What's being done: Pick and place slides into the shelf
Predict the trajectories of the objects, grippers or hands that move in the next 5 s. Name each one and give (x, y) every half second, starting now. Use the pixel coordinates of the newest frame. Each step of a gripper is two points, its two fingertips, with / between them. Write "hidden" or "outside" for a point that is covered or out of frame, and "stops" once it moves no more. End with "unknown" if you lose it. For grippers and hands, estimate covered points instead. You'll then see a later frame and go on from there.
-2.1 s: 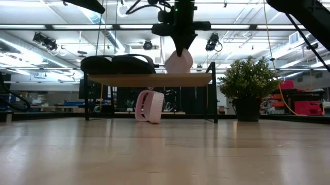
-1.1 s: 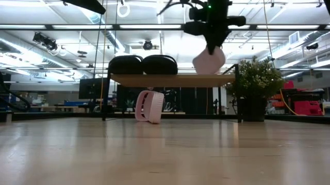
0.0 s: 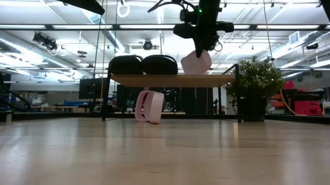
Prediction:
robot's right gripper: (200, 57)/(202, 56) (203, 57)/(206, 56) (207, 57)/(209, 56) (205, 59)/(208, 58) (201, 60)/(204, 59) (196, 60)/(199, 59) (196, 60)/(199, 59) (192, 60)/(199, 59) (190, 59)/(196, 59) (202, 61)/(205, 59) (204, 59)/(203, 56)

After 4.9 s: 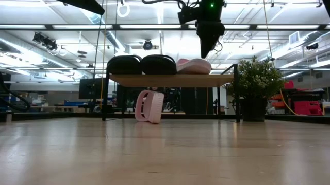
robot's right gripper: (204, 58)/(203, 55) (202, 61)/(201, 59) (204, 71)/(204, 70) (198, 63)/(198, 63) (192, 61)/(192, 61) (191, 62)/(191, 62) (191, 63)/(191, 62) (191, 63)/(192, 63) (192, 64)/(192, 63) (190, 60)/(189, 58) (176, 56)/(177, 56)

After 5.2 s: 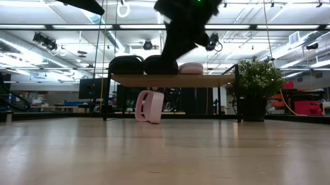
pink slide sandal: (150, 107) (150, 107) (150, 107) (150, 107) (149, 107) (146, 106) (144, 106) (148, 103) (155, 99) (157, 101) (164, 105)
robot's right gripper: (162, 62)/(168, 63) (161, 79)/(170, 82) (154, 73)/(167, 79) (152, 96)/(166, 101) (151, 91)/(165, 96) (149, 93)/(162, 99) (153, 97)/(154, 97) (153, 93)/(153, 93) (168, 72)/(168, 72) (179, 82)/(180, 82) (176, 81)/(181, 83)

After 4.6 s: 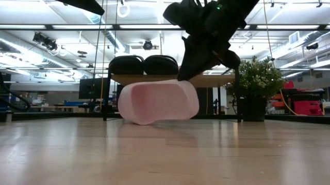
pink slide sandal: (158, 102) (166, 105) (164, 106) (164, 106) (163, 104) (186, 84) (221, 55) (214, 46) (206, 37) (205, 41) (206, 47)
robot's right gripper: (179, 82)/(180, 82) (174, 81)/(181, 83) (162, 77)/(171, 81) (161, 81)/(175, 87) (165, 100)/(175, 104) (191, 92)/(195, 94) (242, 17)/(246, 21) (233, 15)/(237, 17) (208, 31)/(211, 34) (212, 49)/(215, 51) (210, 57)/(214, 59)

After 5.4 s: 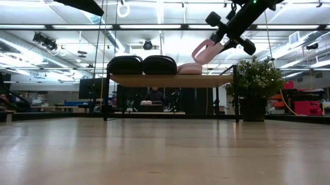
pink slide sandal: (207, 52) (207, 56) (208, 60) (210, 63) (209, 64) (208, 64) (207, 64) (207, 63) (208, 63) (211, 64) (214, 64)
robot's right gripper: (211, 51)/(214, 54) (210, 56)/(213, 58) (214, 65)/(217, 67) (215, 69)/(219, 71) (209, 65)/(216, 70) (205, 60)/(212, 66) (207, 63)/(216, 69) (206, 62)/(217, 69) (206, 53)/(216, 61) (212, 58)/(223, 64) (213, 42)/(223, 48)

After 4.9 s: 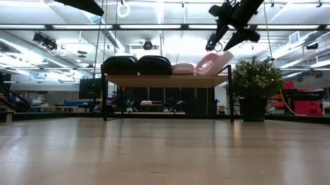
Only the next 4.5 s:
pink slide sandal: (213, 64) (214, 65) (214, 65) (214, 65) (214, 65) (214, 65) (214, 65) (213, 65) (212, 61) (209, 52)
robot's right gripper: (212, 46)/(222, 52) (214, 32)/(219, 35) (195, 54)/(194, 48) (196, 55)/(195, 49) (220, 58)/(213, 50) (228, 62)/(219, 54) (227, 65)/(219, 58) (220, 64)/(218, 63) (212, 58)/(211, 56) (202, 30)/(202, 29)

